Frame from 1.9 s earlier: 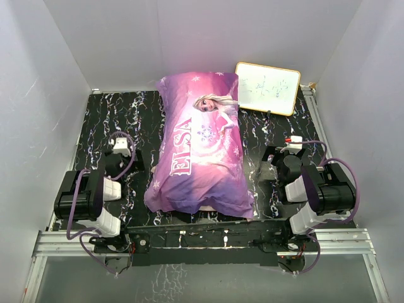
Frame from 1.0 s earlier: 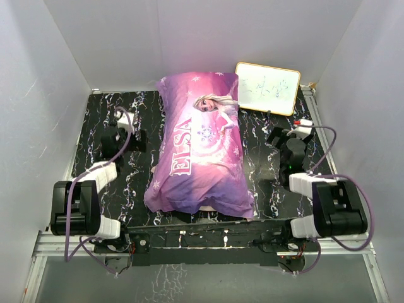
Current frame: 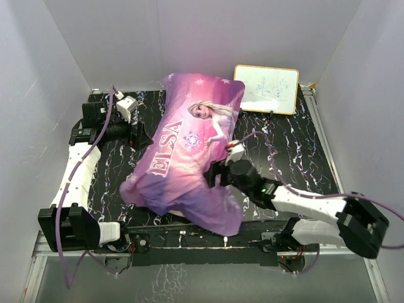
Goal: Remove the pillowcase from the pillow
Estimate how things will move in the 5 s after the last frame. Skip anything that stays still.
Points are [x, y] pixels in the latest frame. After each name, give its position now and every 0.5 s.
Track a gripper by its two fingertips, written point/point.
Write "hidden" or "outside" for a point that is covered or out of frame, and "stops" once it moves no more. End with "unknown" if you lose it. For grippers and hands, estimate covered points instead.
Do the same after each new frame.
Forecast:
pink and purple Elsa pillowcase: [191, 154] [162, 143] [160, 141] [159, 139] [158, 137] [158, 137] [159, 142] [162, 150] [167, 146] [169, 142] [159, 149]
robot's left gripper: [138, 132]/[153, 141] [101, 130]/[121, 135] [110, 146]/[127, 155] [104, 155]/[121, 160] [94, 154]/[113, 163] [93, 168]/[110, 174] [104, 175]/[105, 175] [92, 142]/[93, 142] [79, 119]/[80, 120] [109, 116]/[110, 116] [100, 118]/[101, 119]
robot's right gripper: [204, 174]/[221, 168] [145, 185]/[162, 173] [219, 112]/[240, 112] [214, 138]/[226, 135] [216, 157]/[235, 152] [214, 164]/[230, 159] [216, 160]/[218, 160] [225, 158]/[227, 157] [231, 137]/[233, 137] [215, 126]/[216, 127] [203, 156]/[204, 156]

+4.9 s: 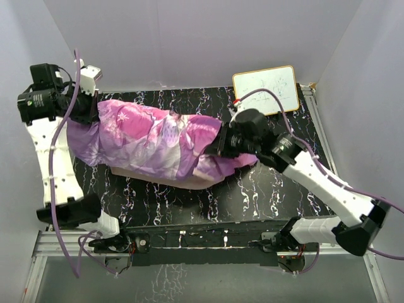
pink and purple Elsa pillowcase: [160, 145] [152, 179] [174, 158] [175, 158] [175, 158] [176, 158] [175, 161] [175, 160] [177, 151] [168, 147] [150, 124]
white pillow: hidden hidden [167, 157] [167, 157] [167, 157] [168, 156] [168, 157] [168, 155] [169, 148] [161, 143] [145, 128]
robot's left gripper: [101, 117]/[102, 117] [92, 135]/[94, 135] [118, 113]/[132, 115] [95, 104]/[116, 110] [98, 148]/[111, 152] [86, 135]/[95, 137] [99, 134]/[108, 137] [110, 116]/[111, 116] [132, 78]/[133, 78] [141, 71]/[141, 71] [142, 65]/[143, 65]
robot's right gripper: [204, 151]/[206, 151] [200, 165]/[201, 166] [219, 120]/[232, 128] [199, 97]/[221, 98] [169, 136]/[188, 128] [179, 134]/[195, 129] [180, 142]/[195, 138] [182, 153]/[198, 148] [193, 159]/[210, 151] [196, 178]/[209, 165] [160, 158]/[176, 144]

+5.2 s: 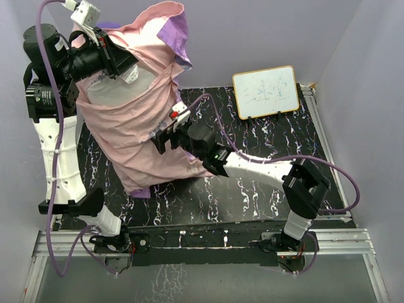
pink and purple Elsa pillowcase: [139, 107] [136, 97] [138, 98] [139, 99] [139, 101] [143, 105] [141, 108] [144, 107] [154, 110] [153, 113] [152, 108]
white pillow: [136, 116] [135, 113] [136, 113] [136, 114] [136, 116] [140, 119] [142, 121] [144, 121] [150, 124] [148, 124] [145, 118]
robot's left gripper: [142, 56]/[142, 56] [145, 69]/[145, 70] [147, 71]/[148, 72] [149, 76]/[149, 77] [149, 78]/[149, 78] [135, 75]/[136, 76] [112, 67]/[113, 67] [126, 74]/[127, 75] [144, 80]/[145, 81] [145, 84]/[145, 84] [142, 83]/[146, 86]
robot's right gripper: [151, 137]/[169, 122] [172, 148]/[189, 126] [154, 129]/[172, 99] [128, 120]/[142, 90] [130, 106]/[135, 98] [151, 117]/[153, 115] [163, 129]/[165, 128] [175, 140]/[185, 127] [156, 138]/[166, 114] [142, 149]/[153, 118] [127, 129]/[134, 116]

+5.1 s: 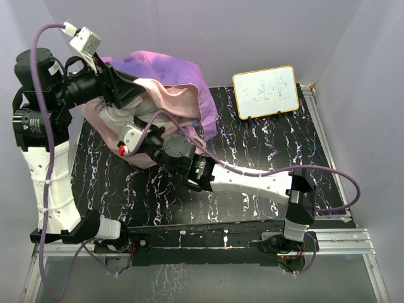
pink and purple Elsa pillowcase: [151, 106] [164, 100] [170, 101] [174, 110] [177, 125] [180, 126] [179, 116] [174, 123] [174, 124] [174, 124] [173, 127]
white pillow: [144, 116] [155, 111] [158, 111] [162, 118] [166, 131] [170, 133] [172, 123] [169, 129] [169, 130] [170, 130] [166, 131]
robot's left gripper: [136, 79]/[146, 87] [112, 95]/[133, 117] [104, 75]/[126, 93] [92, 55]/[108, 64] [127, 66]/[130, 67] [135, 72]/[150, 86] [124, 62]/[143, 88] [144, 84]/[155, 102] [135, 73]/[150, 94] [139, 88]/[150, 108] [149, 96]/[154, 105]
robot's right gripper: [132, 120]/[133, 117] [146, 110]/[148, 108] [147, 115]/[149, 113] [151, 119]/[153, 117] [168, 157]/[169, 154] [174, 144]/[175, 142] [180, 128]/[181, 126] [180, 139]/[180, 137] stops

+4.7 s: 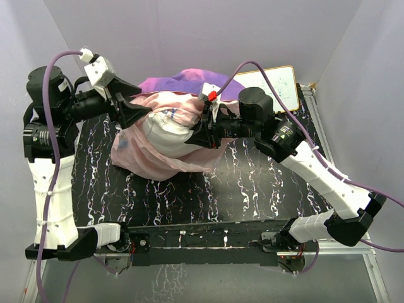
pink and purple Elsa pillowcase: [174, 124] [172, 129] [171, 137] [170, 139] [167, 114] [165, 109] [163, 111] [162, 114] [163, 116] [163, 117] [165, 121]
white pillow: [170, 130] [164, 132] [157, 137] [156, 138] [160, 113] [159, 105] [158, 109] [158, 114] [159, 115] [161, 117] [163, 120]
robot's left gripper: [143, 91]/[152, 108] [152, 97]/[153, 99] [149, 83]/[150, 83] [152, 92]/[158, 96] [121, 79]/[145, 99] [113, 76]/[140, 102] [129, 83]/[151, 106] [145, 98]/[146, 100] [147, 101]/[149, 103] [148, 109]/[150, 112] [145, 117]/[146, 120]
robot's right gripper: [184, 140]/[185, 138] [176, 145]/[177, 143] [160, 164]/[161, 162] [147, 167]/[148, 165] [176, 117]/[177, 115] [169, 96]/[171, 95] [150, 106]/[152, 104] [156, 101]/[163, 92] [173, 83]/[184, 73] [179, 81]/[187, 75] [200, 73]/[205, 70]

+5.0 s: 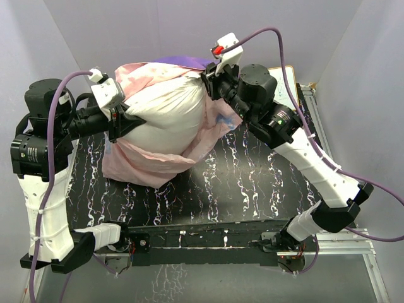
pink and purple Elsa pillowcase: [165, 121] [167, 121] [163, 123] [164, 124] [158, 121] [154, 125] [153, 128] [155, 128] [161, 133] [156, 151] [153, 152]
white pillow: [163, 120] [165, 118] [165, 121] [167, 122] [160, 115] [154, 117] [153, 120] [154, 121] [159, 124] [158, 140] [157, 136]
robot's left gripper: [145, 116]/[146, 119] [144, 112]/[146, 115] [142, 110]/[144, 113] [144, 106]/[145, 108] [137, 98]/[139, 101] [133, 101]/[136, 104] [134, 105]/[136, 108] [134, 108]/[136, 111] [135, 113]/[137, 116] [128, 126]/[130, 130] [131, 108]/[134, 111]
robot's right gripper: [203, 72]/[207, 70] [213, 67]/[218, 65] [214, 85]/[227, 81] [221, 91]/[233, 87] [237, 100]/[252, 92] [230, 94]/[249, 88] [225, 96]/[237, 81] [234, 76]/[235, 75] [266, 64]/[267, 65] [268, 110]/[273, 112] [241, 71]/[260, 66]

